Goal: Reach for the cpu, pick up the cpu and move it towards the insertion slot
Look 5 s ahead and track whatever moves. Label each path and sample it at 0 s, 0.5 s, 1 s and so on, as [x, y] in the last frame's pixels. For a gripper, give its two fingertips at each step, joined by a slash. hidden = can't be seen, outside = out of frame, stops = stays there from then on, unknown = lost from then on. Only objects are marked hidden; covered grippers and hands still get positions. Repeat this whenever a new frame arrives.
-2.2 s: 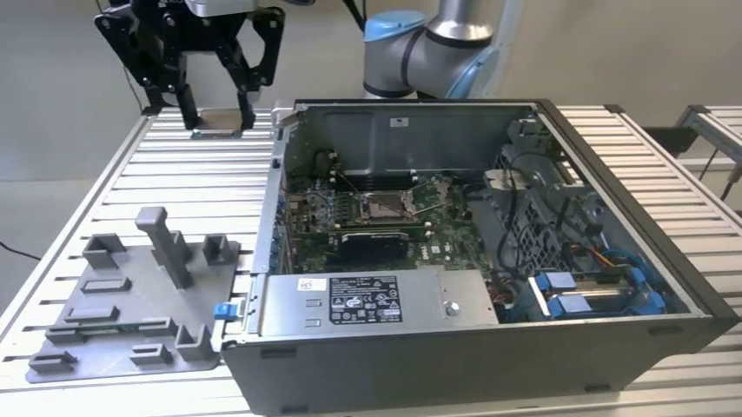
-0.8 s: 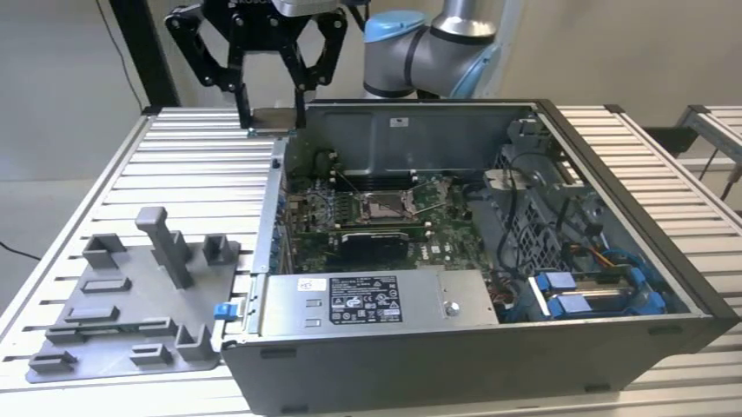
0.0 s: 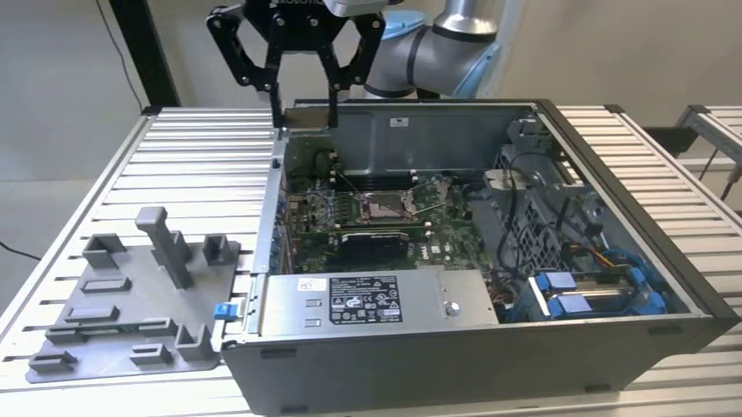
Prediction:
square metal CPU chip: [306, 120] [324, 120] [341, 120] [359, 119] [376, 119] [391, 119] [406, 119] [419, 119] [416, 113] [413, 106] [410, 100]
gripper: [316, 124]/[316, 124] [332, 124]/[332, 124] [348, 124]/[348, 124] [365, 124]/[365, 124] [383, 123]/[383, 123] [401, 123]/[401, 123] [418, 123]/[418, 123] [423, 123]/[423, 123] [421, 118]/[421, 118] [418, 110]/[418, 110] [415, 105]/[415, 105]

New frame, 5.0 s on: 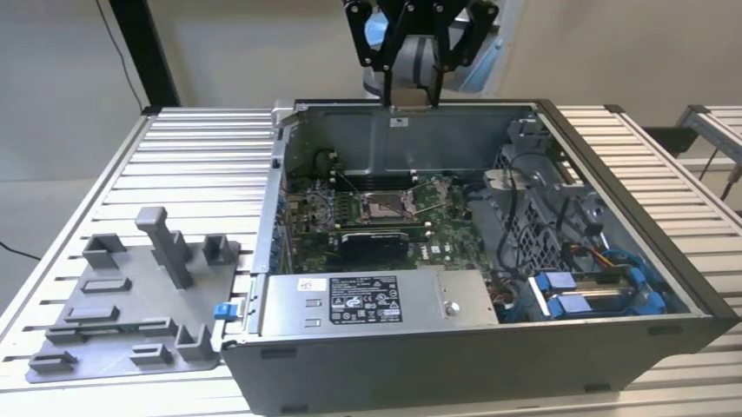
square metal CPU chip: [410, 100] [405, 98] [399, 97] [393, 96] [389, 94] [385, 92] [382, 91] [382, 89] [381, 85] [383, 81] [388, 81]
gripper: [415, 105]/[415, 105] [407, 102]/[407, 102] [401, 100]/[401, 100] [397, 99]/[397, 99] [391, 97]/[391, 97] [388, 95]/[388, 95] [388, 95]/[388, 95] [387, 95]/[387, 95] [386, 88]/[386, 88] [387, 83]/[387, 83] [394, 84]/[394, 84]

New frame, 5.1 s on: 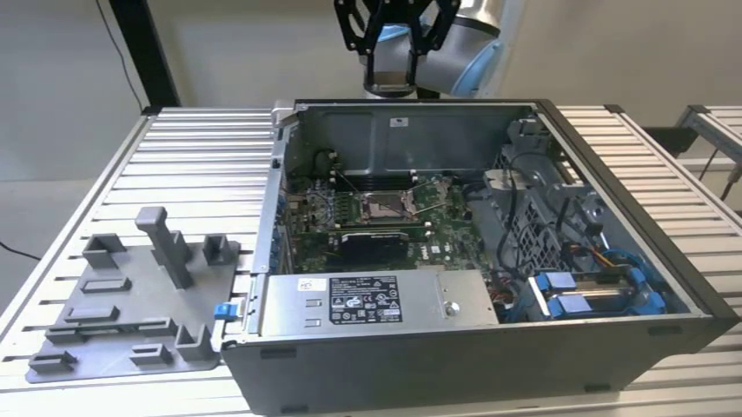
square metal CPU chip: [390, 81] [391, 83] [393, 85] [397, 85] [404, 85] stops
gripper: [395, 85]/[395, 85] [396, 88]/[396, 88] [397, 90]/[397, 90] [400, 88]/[400, 88] [408, 88]/[408, 88] stops

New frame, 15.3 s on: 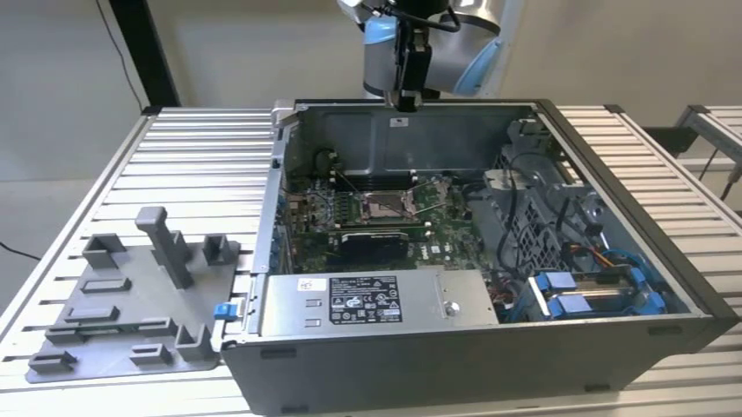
square metal CPU chip: [401, 100] [401, 100] [401, 100] [401, 100] [401, 100] [400, 102] [400, 104] [399, 107] [398, 110] stops
gripper: [407, 102]/[407, 102] [407, 103]/[407, 103] [406, 103]/[406, 103] [406, 103]/[406, 103] [406, 103]/[406, 103] [406, 104]/[406, 104] [406, 107]/[406, 107] [404, 111]/[404, 111] [402, 115]/[402, 115] stops

